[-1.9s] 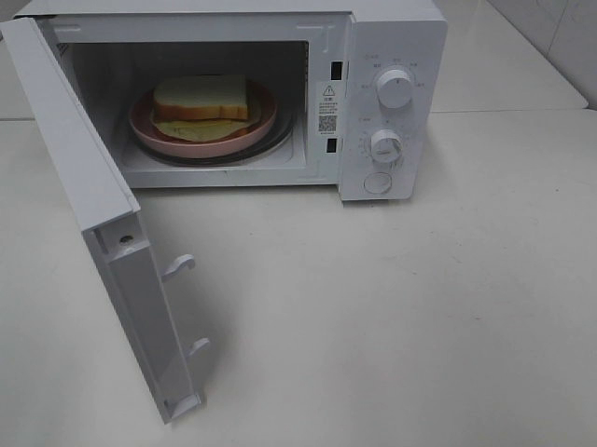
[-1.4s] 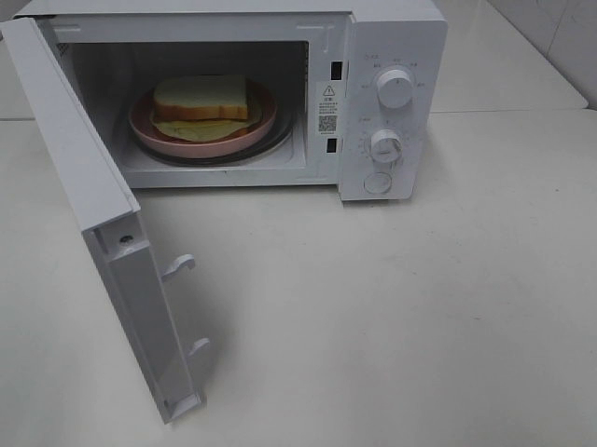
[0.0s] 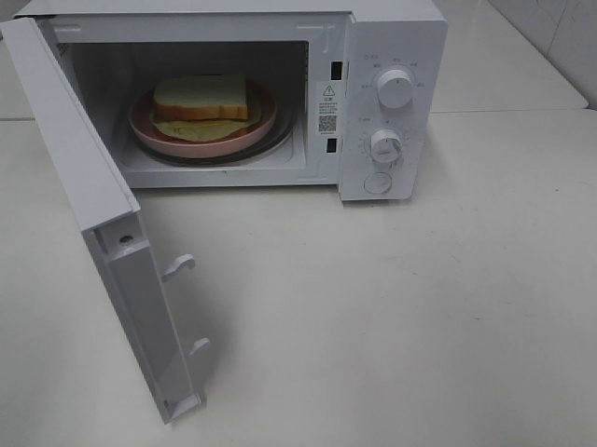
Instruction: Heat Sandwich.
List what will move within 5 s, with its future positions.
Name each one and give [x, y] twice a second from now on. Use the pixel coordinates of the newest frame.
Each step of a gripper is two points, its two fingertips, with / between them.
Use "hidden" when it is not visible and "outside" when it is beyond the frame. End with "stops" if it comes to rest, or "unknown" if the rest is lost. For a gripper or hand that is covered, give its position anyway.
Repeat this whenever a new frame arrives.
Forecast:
white microwave door: [95, 201] [95, 201] [95, 201] [95, 201] [95, 201] [132, 183] [172, 158] [186, 130] [191, 118] [191, 114] [190, 112]
left gripper: outside outside outside outside outside outside [110, 106]/[115, 114] [144, 86]/[149, 95] [193, 75]/[199, 83] [254, 69]/[259, 76] [282, 65]/[287, 71]

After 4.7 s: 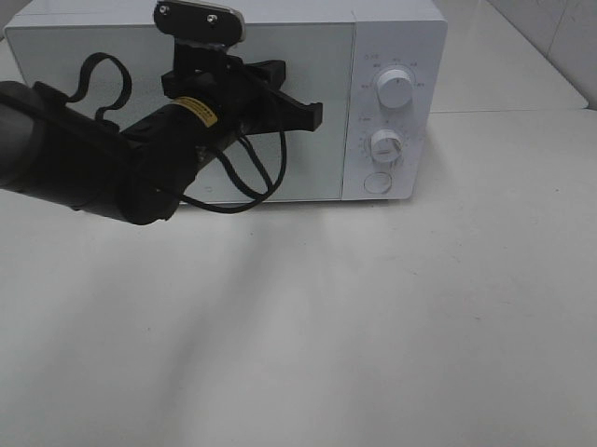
left gripper: [278, 66]/[284, 73] [284, 64]/[290, 70] [290, 61]/[296, 68] [260, 90]/[269, 98] [237, 146]/[251, 155] [203, 181]/[220, 191] outside outside outside outside outside

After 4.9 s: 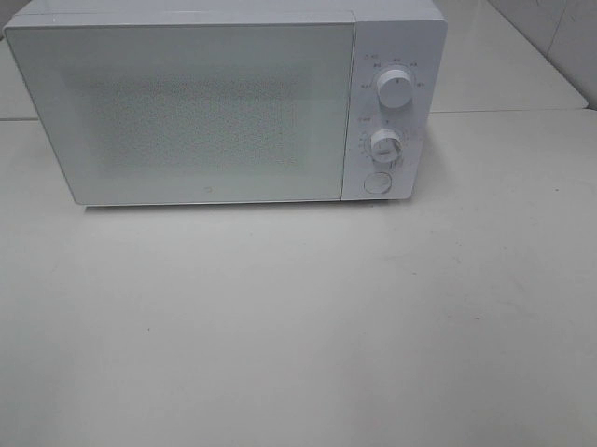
right gripper: outside outside outside outside outside outside outside [558, 67]/[593, 51] [543, 55]/[581, 41] [521, 75]/[564, 71] [474, 115]/[527, 119]

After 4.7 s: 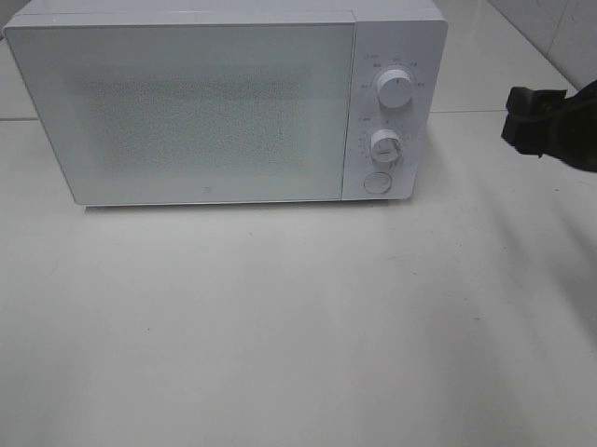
right gripper: [514, 94]/[559, 96] [448, 129]/[506, 134] [399, 170]/[459, 173] [372, 160]/[431, 161] [363, 151]/[422, 152] [356, 143]/[413, 145] [360, 142]/[407, 145] [369, 142]/[400, 146] [371, 140]/[399, 149] [376, 135]/[396, 155] [383, 133]/[390, 159]

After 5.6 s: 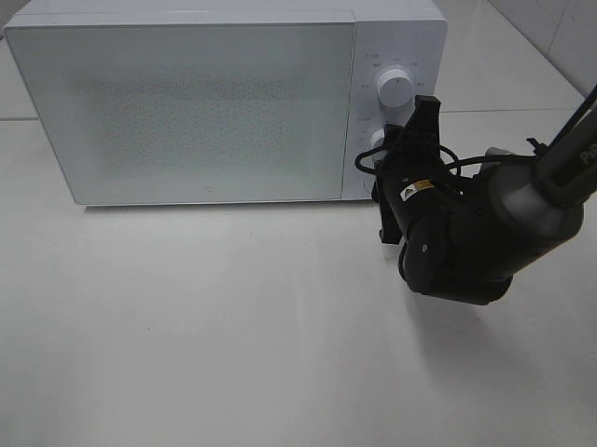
right gripper: [391, 131]/[382, 162] [391, 131]/[382, 162] [391, 131]/[382, 162] [394, 128]/[384, 168] [397, 122]/[384, 182] [397, 126]/[388, 191] [396, 134]/[396, 199] [394, 143]/[402, 206] [385, 159]/[375, 187] [418, 250]/[435, 236] [452, 341]/[494, 285]

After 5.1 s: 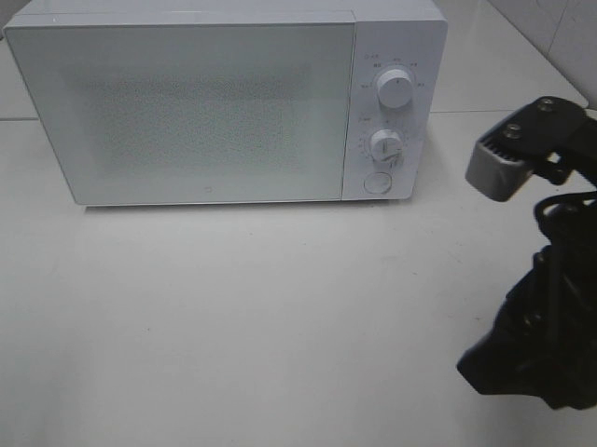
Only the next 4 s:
right gripper: [461, 365]/[509, 298] outside outside outside outside outside outside outside [582, 119]/[590, 158]

